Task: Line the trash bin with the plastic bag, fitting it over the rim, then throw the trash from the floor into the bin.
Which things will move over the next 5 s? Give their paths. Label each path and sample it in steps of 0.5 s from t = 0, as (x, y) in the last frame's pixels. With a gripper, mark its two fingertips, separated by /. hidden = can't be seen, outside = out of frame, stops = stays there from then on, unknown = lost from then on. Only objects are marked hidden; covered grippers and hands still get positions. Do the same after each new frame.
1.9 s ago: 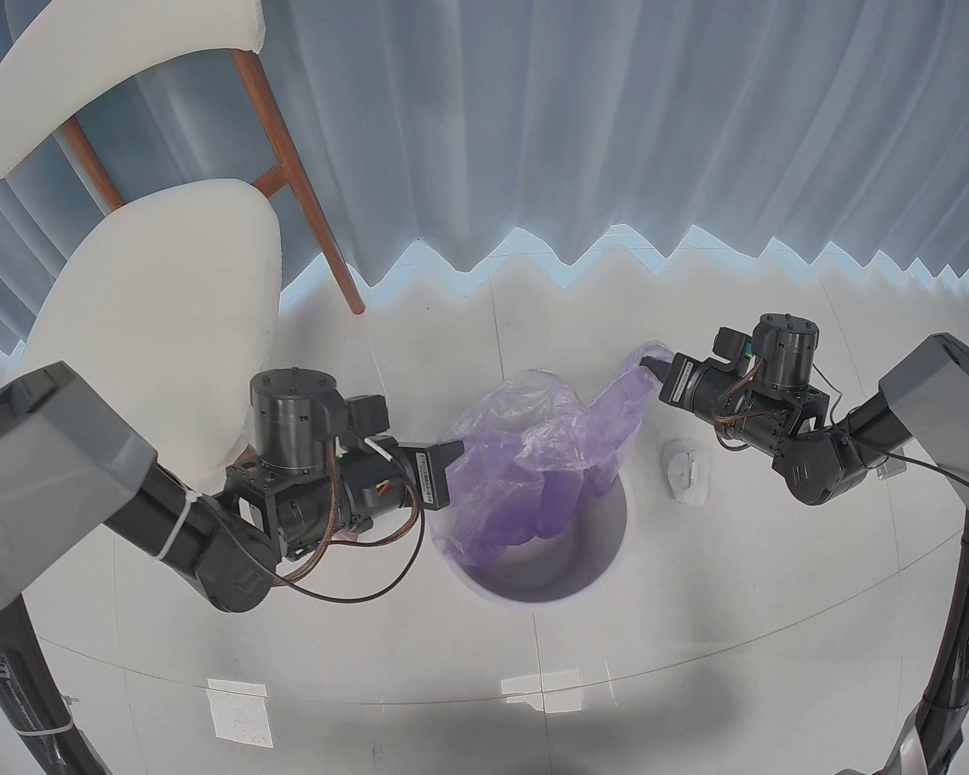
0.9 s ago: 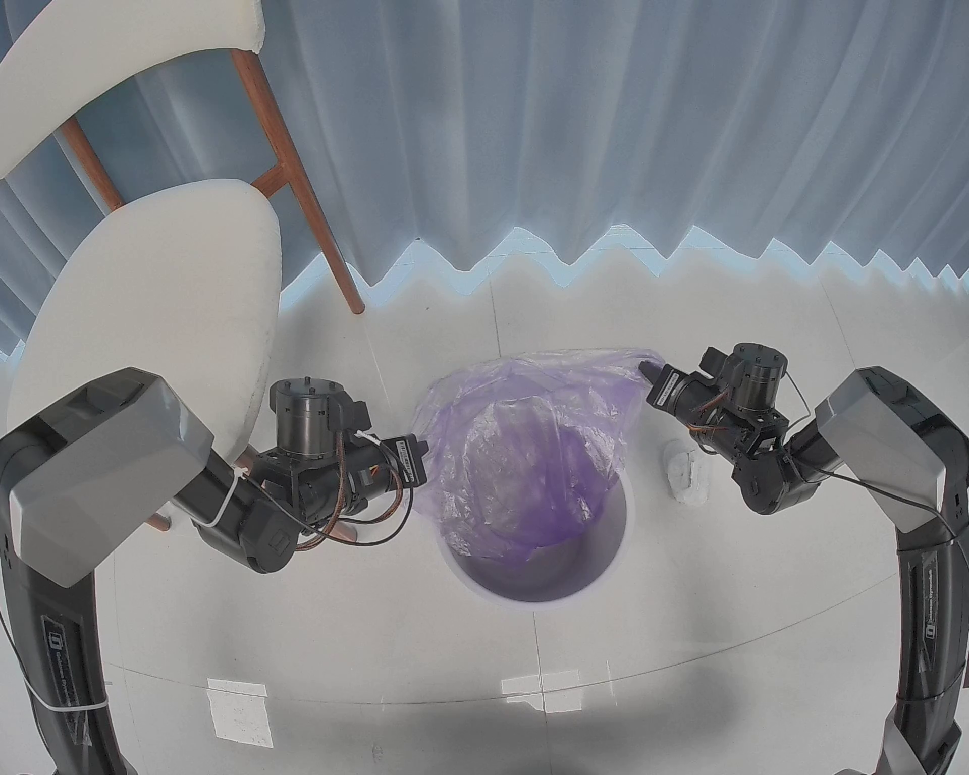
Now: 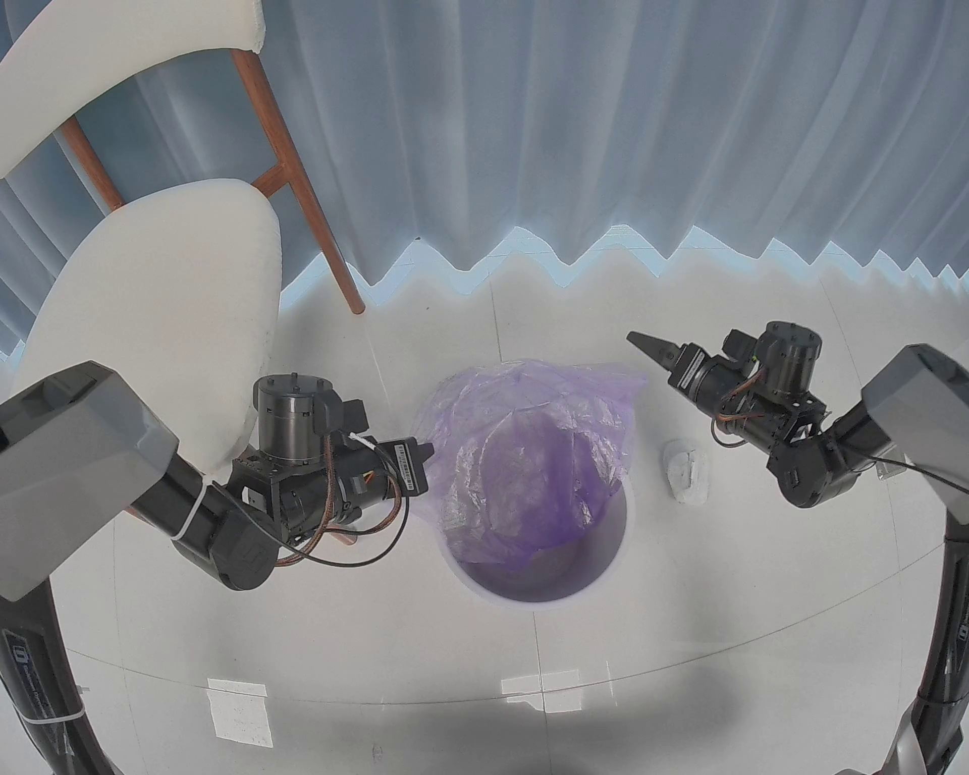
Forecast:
purple plastic bag: (527, 459) (533, 465) (538, 470) (541, 477) (540, 483) (538, 488) (535, 479) (530, 468) (525, 474) (519, 481) (524, 489)
robot's left gripper: (428, 450)/(431, 449) (461, 458)/(464, 458) (478, 469)/(482, 469) (492, 488)/(495, 488) (506, 502)/(510, 503) (511, 513)/(515, 514) (503, 504)/(506, 504) (480, 460)/(484, 461) (462, 467)/(466, 467) (427, 512)/(431, 513) (412, 548)/(416, 549)
robot's right gripper: (630, 342)/(666, 371) (573, 307)/(598, 369) (549, 338)/(577, 395) (531, 355)/(556, 412) (518, 371)/(543, 420) (495, 427)/(532, 444) (519, 435)/(521, 437) (558, 410)/(560, 412) (584, 429)/(587, 431) (605, 483)/(608, 484) (633, 534)/(636, 534)

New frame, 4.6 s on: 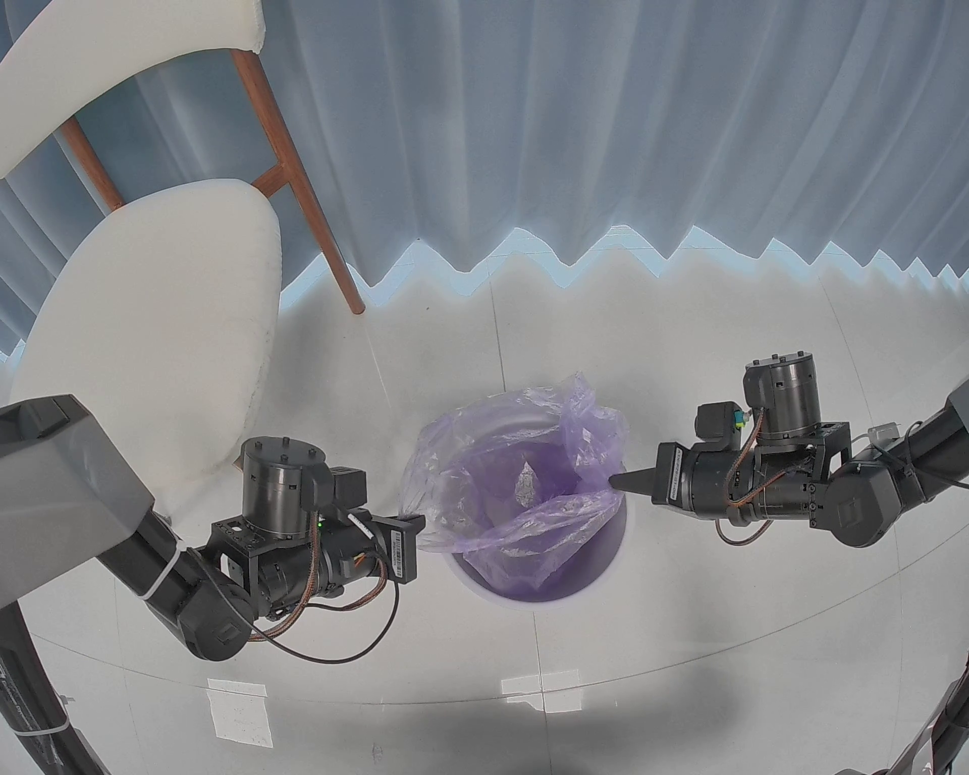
purple plastic bag: (518, 484) (525, 490) (524, 506) (522, 516) stops
robot's left gripper: (418, 520)/(422, 521) (413, 555)/(416, 556) (409, 576)/(412, 577) (416, 600)/(419, 602) (417, 584)/(420, 585) (402, 577)/(427, 587) (378, 536)/(453, 567) (398, 454)/(482, 486) (435, 344)/(518, 339) (449, 240)/(507, 199) (446, 343)/(514, 344)
robot's right gripper: (612, 489)/(615, 490) (634, 543)/(637, 544) (621, 598)/(624, 598) (617, 629)/(621, 628) (626, 625)/(629, 624) (620, 626)/(644, 621) (606, 628)/(673, 612) (580, 590)/(653, 569) (544, 538)/(622, 522) (540, 511)/(622, 499) (526, 491)/(609, 479)

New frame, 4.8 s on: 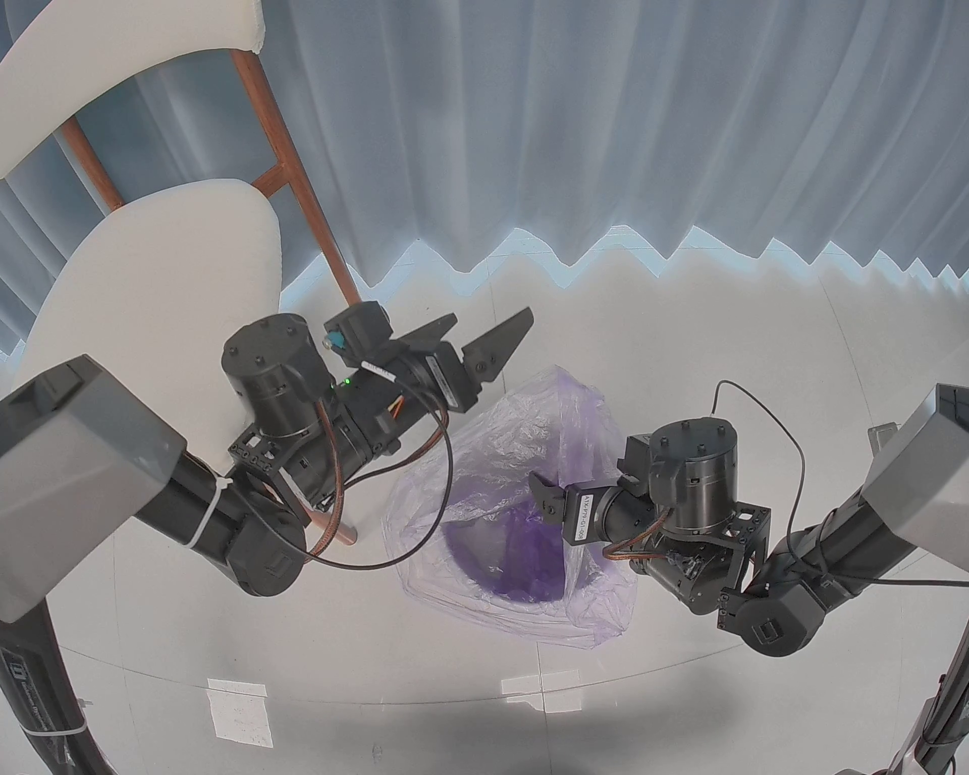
purple plastic bag: (521, 516) (521, 516) (524, 515) (519, 513) (520, 509) (521, 504) (526, 505) (530, 506) (530, 505) (532, 502) (540, 496)
round light grey trash bin: (531, 515) (531, 515) (531, 515) (528, 516) (529, 510) (535, 505) (545, 508) stops
robot's left gripper: (451, 322)/(523, 319) (437, 361)/(502, 365) (430, 403)/(480, 424) (439, 432)/(460, 447) (462, 469)/(464, 470) (459, 452)/(503, 479) (466, 443)/(513, 473) (475, 434)/(524, 467) (475, 420)/(527, 452) (471, 394)/(526, 424) (472, 399)/(527, 430)
robot's right gripper: (534, 482)/(617, 472) (519, 499)/(591, 488) (553, 486)/(557, 485) (553, 473)/(558, 473) (553, 471)/(558, 470) (553, 470)/(558, 469) (553, 468)/(558, 468) (553, 468)/(558, 468) (553, 463)/(558, 463) (559, 451)/(564, 450) (605, 411)/(610, 411)

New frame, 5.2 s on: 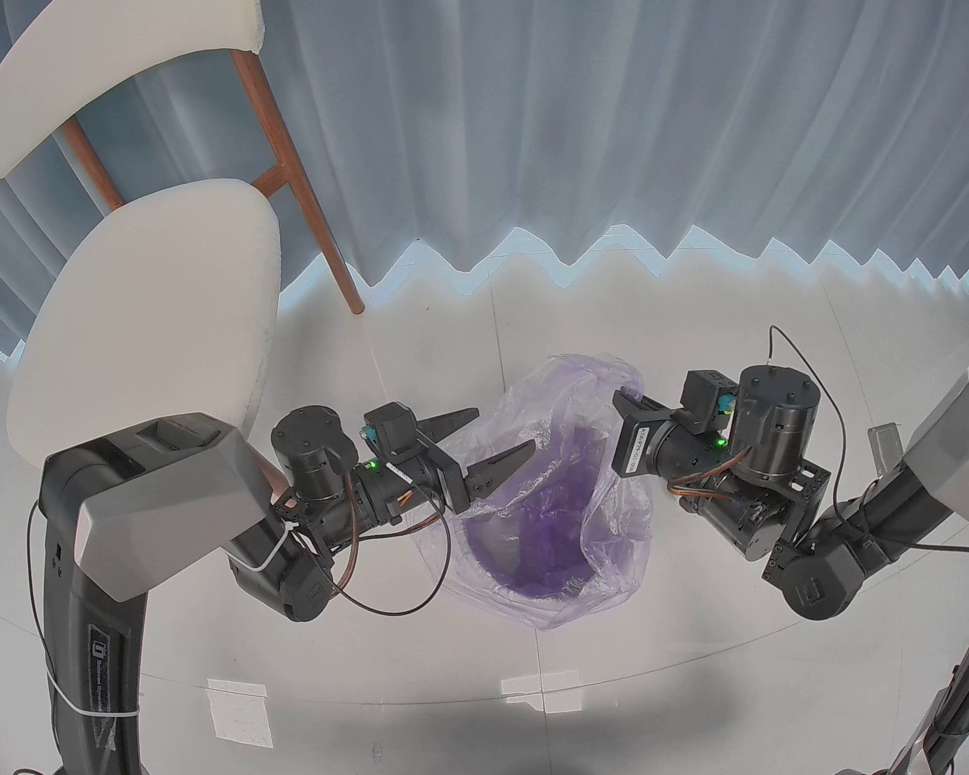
robot's right gripper: (617, 401)/(622, 400) (658, 379)/(662, 379) (660, 383)/(663, 383) (651, 381)/(654, 381) (647, 385)/(650, 386) (634, 346)/(637, 347) (623, 361)/(626, 362) (609, 355)/(647, 365) (584, 387)/(640, 398) (572, 418)/(634, 422) (564, 441)/(627, 443)

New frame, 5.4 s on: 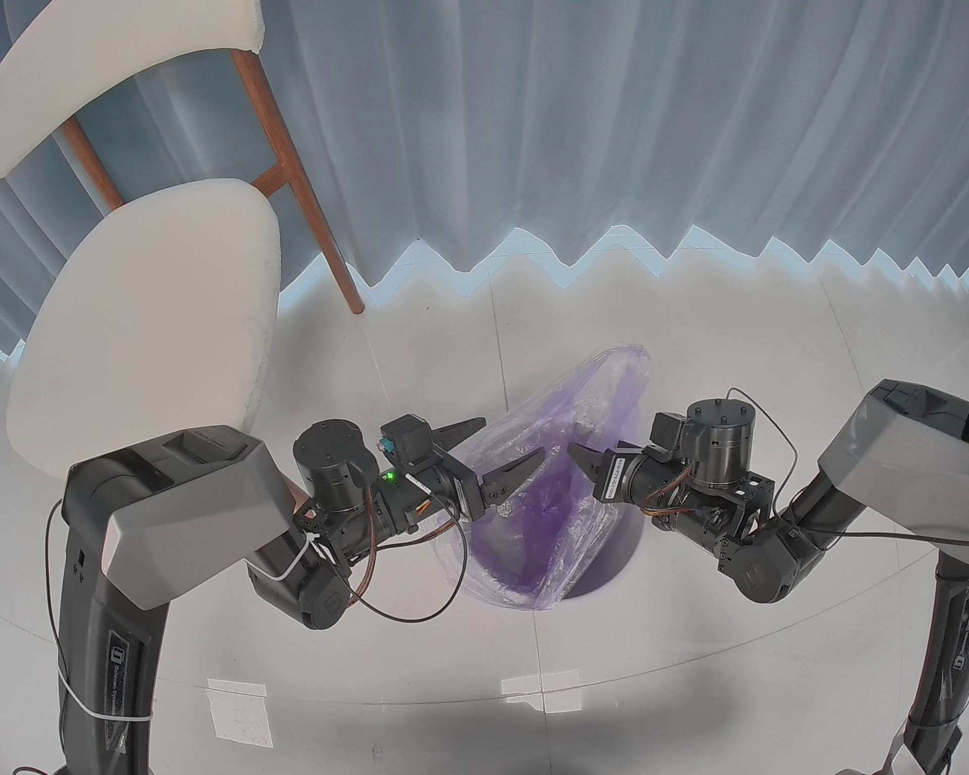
purple plastic bag: (548, 478) (549, 479) (553, 482) (554, 491) (552, 492) (545, 491) (539, 473) (536, 441) (533, 409) (531, 400) (527, 397)
round light grey trash bin: (556, 515) (556, 515) (556, 515) (556, 515) (555, 513) (546, 512) (537, 491) (531, 457) (525, 423) (521, 414) (517, 411)
robot's left gripper: (483, 417)/(539, 447) (483, 418)/(540, 448) (483, 418)/(539, 448) (483, 418)/(539, 448) (482, 418)/(539, 448) (478, 415)/(537, 443) (476, 392)/(541, 414) (483, 390)/(551, 408) (491, 406)/(555, 429) (495, 411)/(551, 443) (495, 407)/(550, 450)
robot's right gripper: (572, 451)/(614, 451) (616, 427)/(620, 427) (657, 459)/(660, 459) (658, 499)/(661, 498) (654, 507)/(657, 507) (635, 509)/(695, 503) (648, 477)/(711, 471) (649, 411)/(712, 417) (649, 374)/(712, 386) (661, 347)/(722, 363) (670, 332)/(730, 351)

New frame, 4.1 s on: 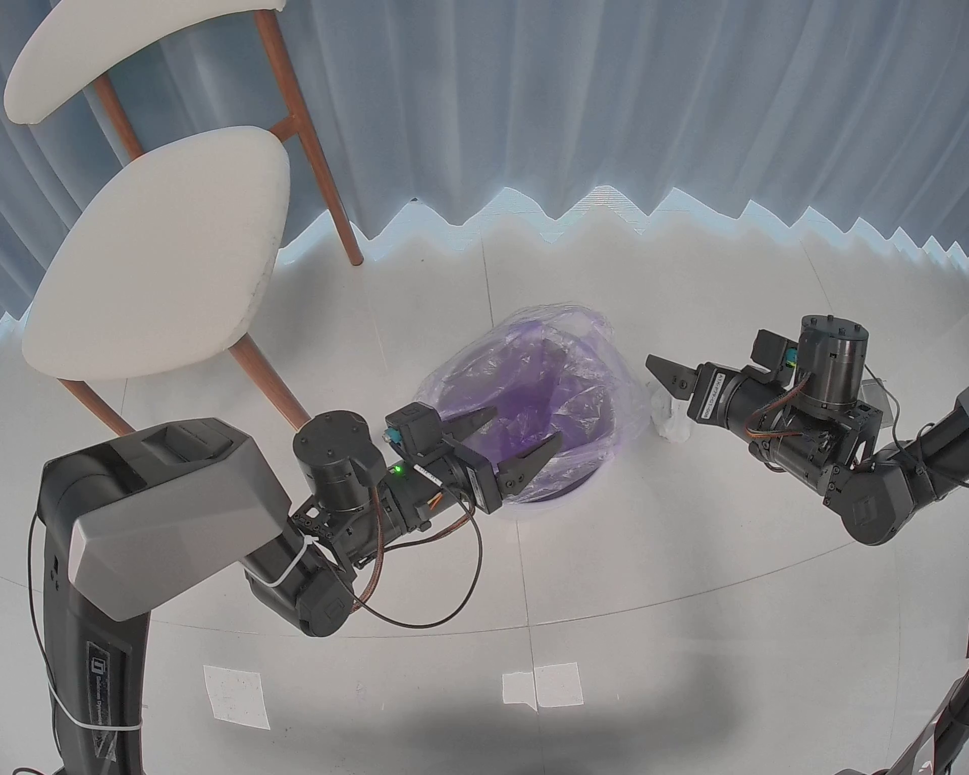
purple plastic bag: (533, 403) (530, 400) (527, 397) (527, 397) (527, 397) (524, 408) (520, 421) (519, 426) (517, 431) stops
robot's left gripper: (496, 406)/(558, 432) (494, 415)/(550, 447) (499, 396)/(553, 440) (517, 415)/(567, 462) (515, 437)/(564, 482) (550, 495)/(552, 497) (553, 549)/(556, 551) (536, 570)/(538, 573) (528, 552)/(547, 568) (513, 510)/(575, 554) (472, 355)/(533, 331)
robot's right gripper: (653, 366)/(715, 379) (663, 344)/(724, 360) (671, 329)/(731, 348) (676, 319)/(736, 339) (678, 317)/(737, 337) (679, 315)/(738, 336) (679, 317)/(739, 337) (678, 318)/(738, 339) (678, 319)/(737, 339) (678, 319)/(737, 339) (665, 333)/(725, 352)

